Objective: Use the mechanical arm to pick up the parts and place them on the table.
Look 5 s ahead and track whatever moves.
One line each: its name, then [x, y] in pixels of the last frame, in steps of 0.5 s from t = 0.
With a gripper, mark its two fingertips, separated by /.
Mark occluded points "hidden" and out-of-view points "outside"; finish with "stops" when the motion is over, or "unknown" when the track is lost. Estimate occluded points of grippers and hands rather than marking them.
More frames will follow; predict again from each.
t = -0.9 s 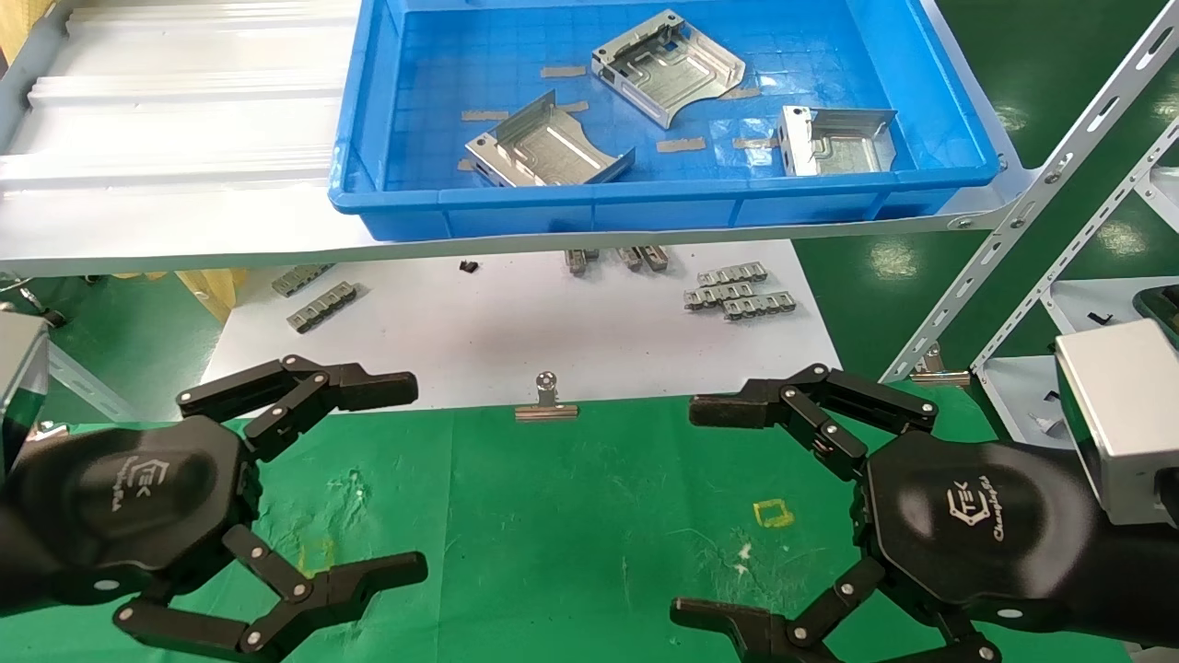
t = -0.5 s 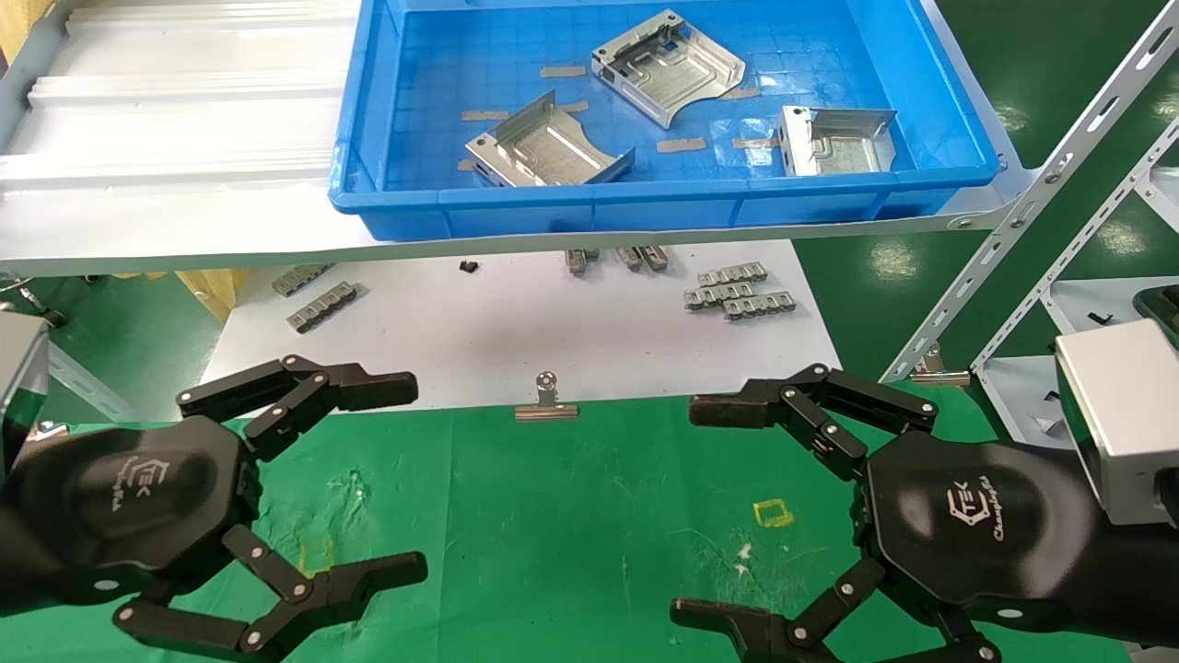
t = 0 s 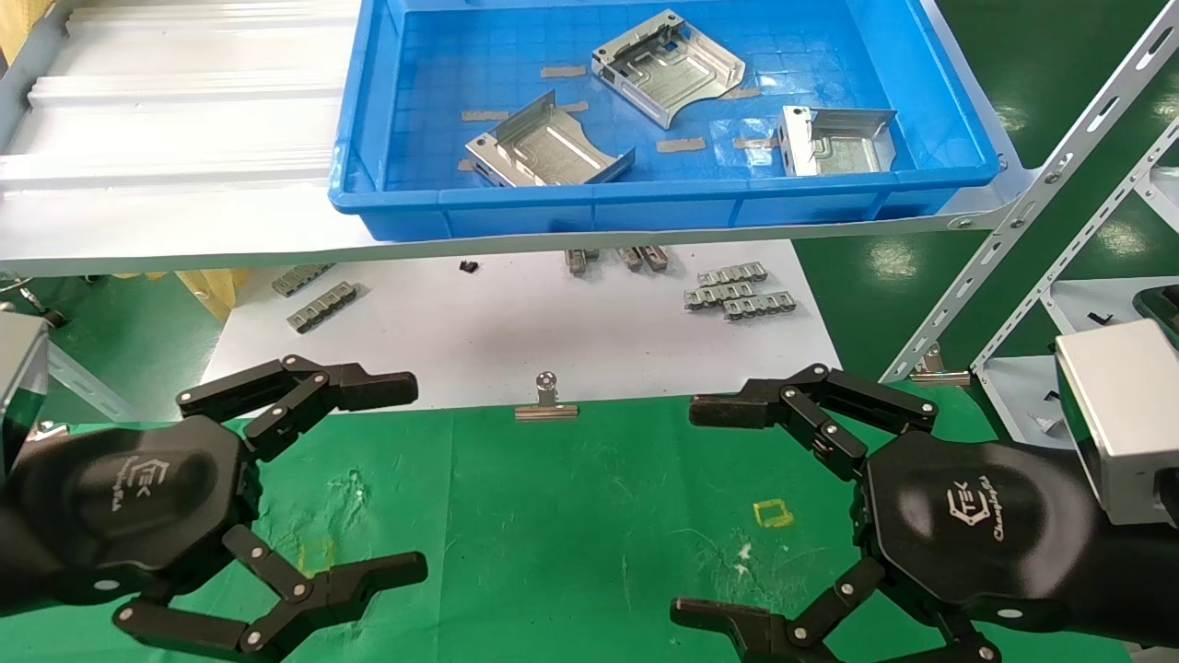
silver metal bracket: [667, 68] [667, 68] [667, 68] [667, 68] [667, 68] [667, 68] [667, 68] [667, 68] hidden [612, 92] [687, 350]
robot's left gripper: [380, 567]/[379, 419] [385, 561]/[383, 422] [401, 532]/[398, 441] [410, 500]/[408, 466] [411, 486]/[410, 479] [411, 486]/[410, 479] [410, 495]/[409, 471] [404, 524]/[401, 447] [388, 556]/[386, 425] [380, 567]/[379, 419] [380, 568]/[379, 419]
robot's right gripper: [678, 634]/[686, 466] [678, 634]/[686, 466] [677, 630]/[686, 462] [629, 271]/[678, 181] [593, 98]/[654, 47] [592, 116]/[647, 68] [598, 120]/[637, 89] [604, 112]/[618, 101] [624, 32]/[627, 30] [583, 115]/[585, 111] [681, 430]/[681, 424]

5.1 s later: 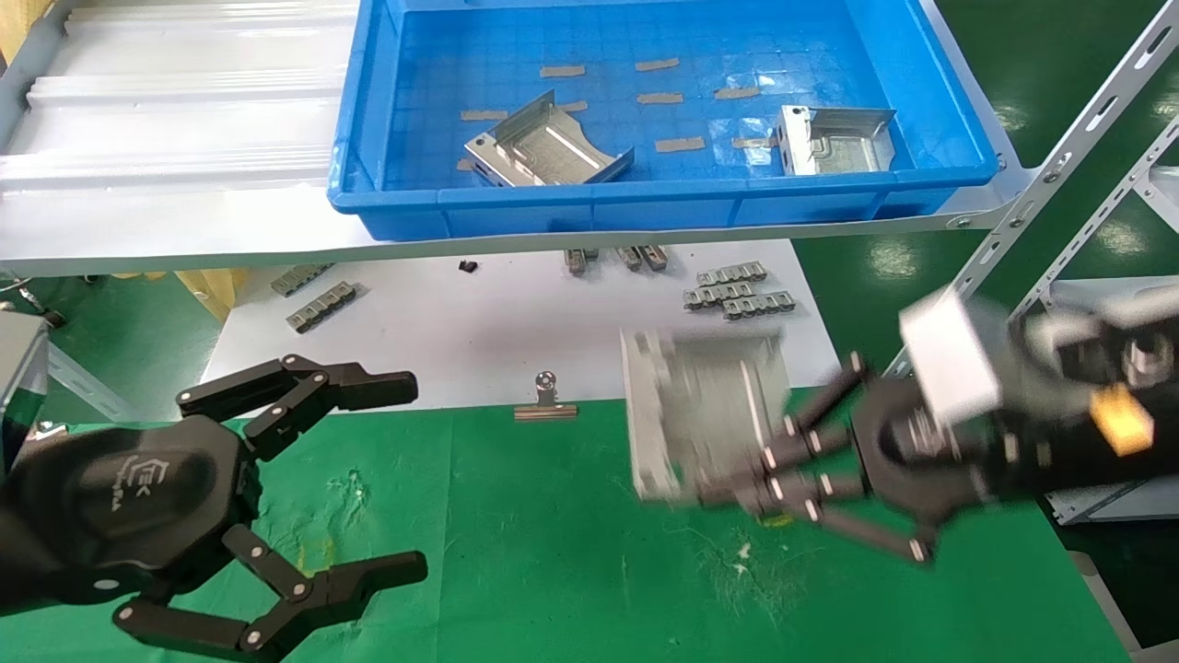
silver metal bracket: [706, 414] [803, 591] [795, 560] [786, 528] [779, 503] stops
robot's right gripper: [710, 495]/[709, 489] [817, 654]/[815, 649] [830, 611]/[828, 606] [805, 575]/[803, 571] [803, 568]/[800, 560] [769, 553]/[761, 518] [760, 564]/[750, 493] [703, 585]/[699, 491] [658, 584]/[663, 478] [651, 583]/[661, 460] [672, 621]/[681, 462]

